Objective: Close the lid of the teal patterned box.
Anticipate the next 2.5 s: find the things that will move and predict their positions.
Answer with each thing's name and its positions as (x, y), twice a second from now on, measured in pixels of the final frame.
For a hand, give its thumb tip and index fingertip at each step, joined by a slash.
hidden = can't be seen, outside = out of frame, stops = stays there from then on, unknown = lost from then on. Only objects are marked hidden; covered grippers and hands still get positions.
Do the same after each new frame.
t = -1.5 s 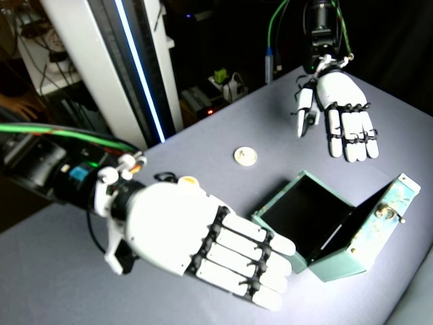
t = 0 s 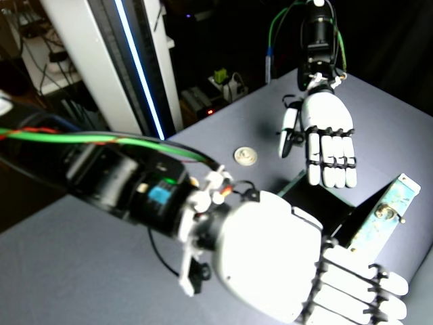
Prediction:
teal patterned box lid: (366, 231) (365, 229) (356, 219) (333, 204) (322, 206) (315, 209)
left white robot hand: (323, 230)/(405, 288) (332, 220)/(403, 271) (329, 207)/(378, 256) (297, 190)/(342, 230) (268, 180)/(318, 218) (241, 167)/(292, 201)
right white robot hand: (283, 156)/(314, 183) (284, 157)/(316, 185) (285, 154)/(317, 181) (282, 145)/(315, 170) (274, 133)/(306, 158) (276, 118)/(313, 137)

